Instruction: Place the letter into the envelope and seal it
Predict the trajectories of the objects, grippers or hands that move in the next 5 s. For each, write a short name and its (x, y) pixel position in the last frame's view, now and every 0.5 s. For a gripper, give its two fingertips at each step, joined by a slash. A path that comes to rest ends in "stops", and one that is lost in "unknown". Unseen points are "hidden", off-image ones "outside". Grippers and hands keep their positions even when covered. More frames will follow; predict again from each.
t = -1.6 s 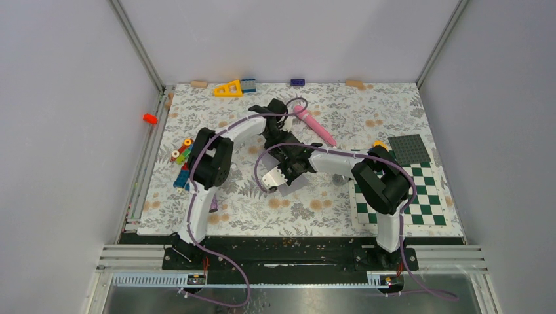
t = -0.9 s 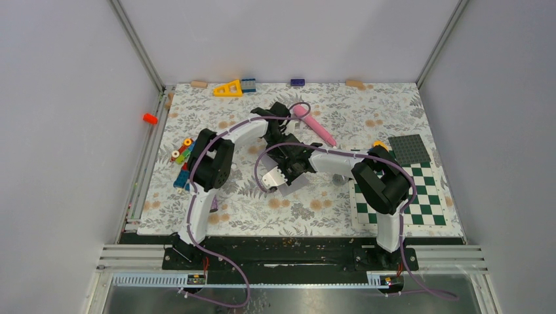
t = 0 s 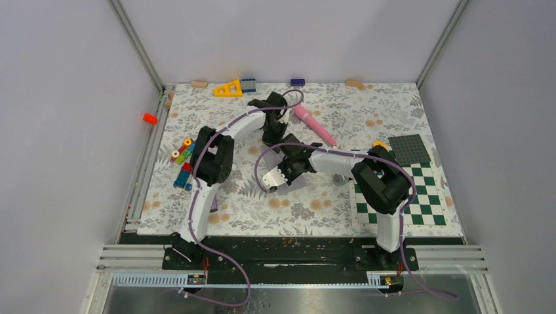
robot's left gripper: (278, 151)/(278, 151) (267, 146)/(267, 146) (268, 157)/(268, 157) (263, 158)/(263, 158) (260, 154)/(260, 154) (258, 154)/(258, 154) (256, 152)/(258, 153) (235, 134)/(253, 144) (230, 143)/(248, 154) stops
robot's right gripper: (289, 169)/(289, 169) (289, 166)/(289, 166) (290, 183)/(288, 180) (276, 201)/(275, 198) (290, 191)/(289, 189) (301, 178)/(300, 177) (297, 164)/(296, 157) (330, 132)/(348, 113) (337, 147)/(350, 138) (340, 157)/(351, 149) (341, 161)/(349, 154)

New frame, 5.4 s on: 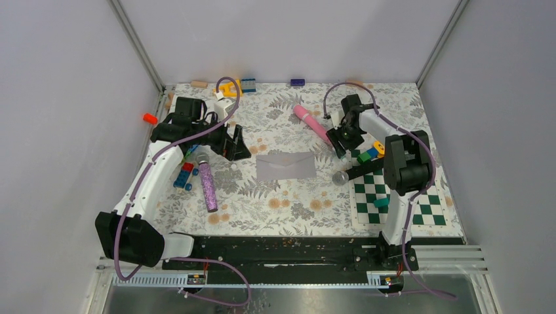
robot's left gripper: (236, 144)/(251, 154) (236, 144)/(251, 154) (235, 143)/(251, 153) (232, 143)/(248, 152) (231, 143)/(246, 151) (229, 142)/(244, 150) (227, 141)/(242, 149) stops
robot's right gripper: (339, 157)/(350, 151) (335, 160)/(345, 154) (333, 160)/(342, 154) (336, 160)/(345, 154) (334, 161)/(343, 156) (333, 163)/(341, 159) (322, 169)/(330, 164) (326, 168)/(326, 168) (319, 166)/(329, 159) (323, 162)/(339, 155) (320, 164)/(334, 161)

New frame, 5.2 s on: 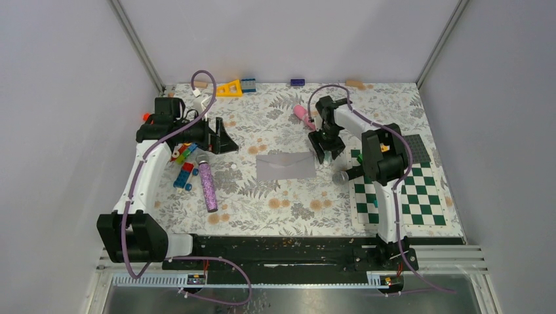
green and white glue stick: (328, 156) hidden hidden (310, 162) (309, 168) (310, 169) (303, 150) (295, 130) stops
robot's left gripper: (224, 141)/(238, 147) (224, 141)/(238, 146) (248, 127)/(258, 135) (295, 146)/(295, 157) (305, 158)/(305, 169) (310, 163)/(310, 167) (311, 163)/(311, 165) (289, 126)/(291, 125) (289, 130)/(290, 129) (288, 130)/(289, 128) (284, 127)/(285, 126)
robot's right gripper: (321, 163)/(333, 159) (324, 163)/(327, 161) (314, 153)/(316, 151) (312, 178)/(312, 175) (311, 175)/(311, 174) (311, 175)/(311, 174) (312, 173)/(311, 167) (318, 142)/(318, 144) (309, 121)/(310, 129) (300, 124)/(298, 131) (300, 128)/(299, 134)

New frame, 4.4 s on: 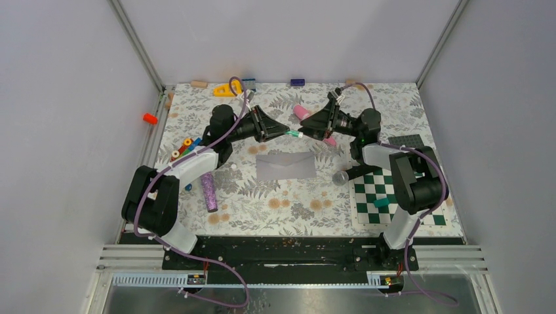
green and white glue stick: (293, 133) (291, 131) (290, 129) (290, 129) (290, 129) (291, 130) (292, 131) (294, 133) (296, 135) (302, 139) (304, 142)
robot's left gripper: (288, 130)/(289, 128) (284, 127)/(285, 126) (284, 126)/(285, 125) (284, 126)/(285, 125) (284, 126)/(285, 124) (284, 128)/(285, 126) (287, 130)/(288, 128) (285, 128)/(286, 127) (294, 131)/(295, 130) (300, 136)/(301, 136) (300, 137)/(301, 136)
robot's right gripper: (301, 122)/(298, 129) (300, 129)/(299, 135) (294, 130)/(293, 135) (297, 128)/(296, 133) (297, 128)/(296, 130) (296, 131)/(296, 131) (301, 135)/(302, 133) (307, 146)/(314, 127) (313, 122)/(314, 126) (310, 140)/(309, 144) (309, 145)/(309, 146)

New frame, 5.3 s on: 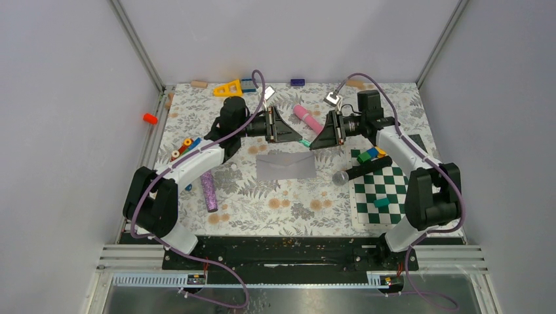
green and white glue stick: (305, 142) (301, 146) (295, 141) (296, 140) (300, 146) (304, 152) (305, 155) (305, 155) (306, 152) (305, 148) (303, 147)
robot's left gripper: (300, 137)/(301, 136) (296, 139)/(298, 138) (295, 137)/(296, 136) (290, 133)/(291, 132) (299, 142)/(299, 142) (302, 146)/(302, 147) (303, 146)/(302, 147) (302, 146)/(302, 147) (301, 144)/(302, 145) stops
robot's right gripper: (309, 147)/(309, 148) (305, 153)/(307, 150) (307, 152)/(312, 143) (307, 161)/(319, 139) (307, 172)/(313, 157) (311, 164)/(314, 155) (308, 162)/(309, 158) (309, 164)/(310, 160) (309, 161)/(310, 159) (314, 159)/(316, 155) (315, 163)/(323, 148)

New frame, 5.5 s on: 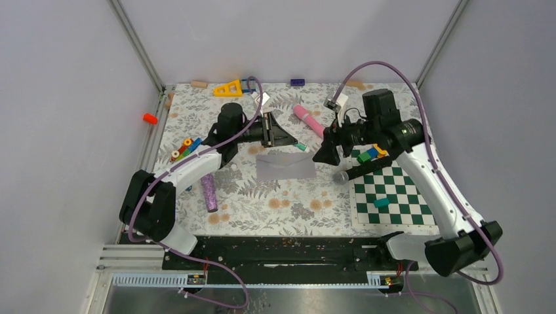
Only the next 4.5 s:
robot's right gripper: (313, 159)/(321, 145) (307, 157)/(310, 154) (306, 154)/(307, 153) (307, 159)/(307, 158) (308, 159)/(309, 158) (310, 160)/(313, 155) (313, 171)/(325, 149) (309, 159)/(313, 152) stops

